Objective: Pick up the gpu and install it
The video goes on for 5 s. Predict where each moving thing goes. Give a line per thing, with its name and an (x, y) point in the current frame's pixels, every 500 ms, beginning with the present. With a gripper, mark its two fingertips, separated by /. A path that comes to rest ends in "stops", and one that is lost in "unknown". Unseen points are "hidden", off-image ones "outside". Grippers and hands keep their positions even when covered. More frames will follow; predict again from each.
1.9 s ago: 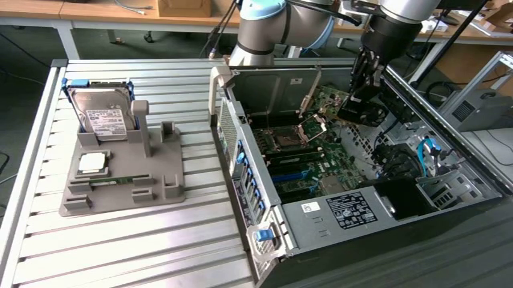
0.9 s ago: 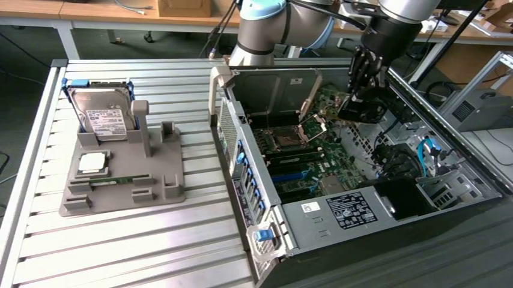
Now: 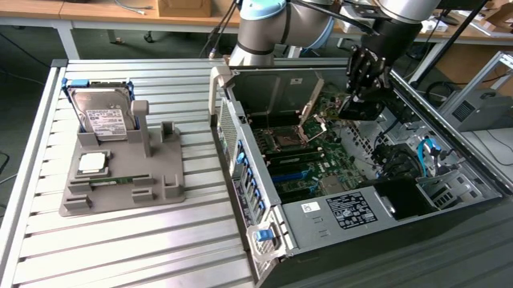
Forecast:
green graphics card with metal bracket: (342, 105) (342, 106) (341, 107) (341, 108) (341, 108) (341, 109) (340, 110) (339, 112) (338, 113) stops

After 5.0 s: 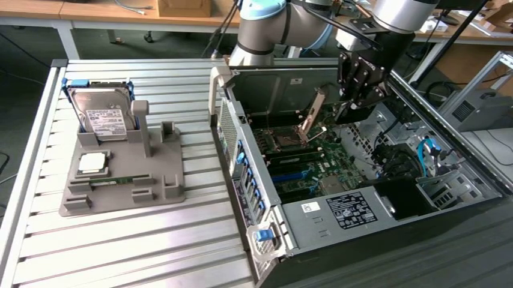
green graphics card with metal bracket: (336, 115) (334, 117) (332, 119) (331, 121) (330, 123) (329, 125) (327, 128) (324, 130) (322, 132) (320, 134) (318, 135)
gripper: (341, 108)/(346, 114) (339, 110)/(343, 116) (338, 111)/(342, 117) (336, 113)/(341, 119) (335, 116)/(340, 122) (335, 118)/(339, 124) (335, 121)/(339, 127) (331, 123)/(335, 130) (329, 125)/(333, 131) (327, 126)/(331, 133) (325, 128)/(329, 134)

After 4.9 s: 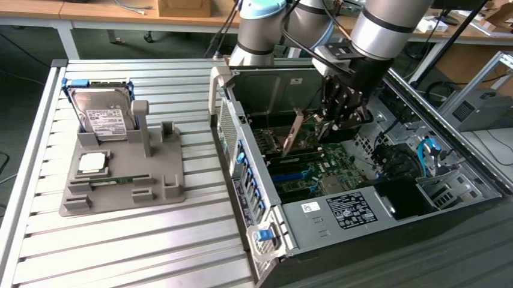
green graphics card with metal bracket: (318, 134) (316, 136) (314, 138) (312, 140) (310, 142) (307, 144) (305, 146) (303, 148) (301, 150) (299, 152) (298, 154)
gripper: (325, 127)/(329, 134) (323, 129)/(327, 135) (321, 131)/(325, 137) (318, 133)/(322, 139) (316, 136)/(320, 142) (313, 140)/(317, 146) (309, 142)/(313, 149) (307, 144)/(311, 150) (303, 146)/(307, 153) (301, 148)/(304, 155) (299, 151)/(303, 158)

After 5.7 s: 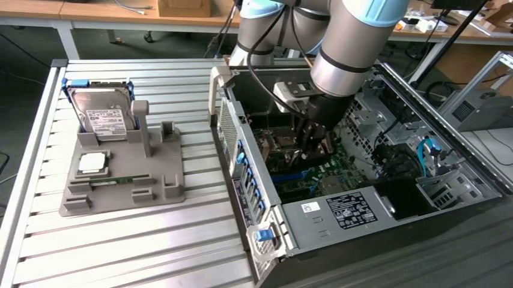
gripper: (296, 155)/(300, 161) (295, 157)/(298, 164) (294, 160)/(298, 167) (294, 161)/(298, 168) (294, 161)/(297, 168) (293, 162)/(297, 169) (292, 162)/(296, 169) (291, 161)/(294, 168) stops

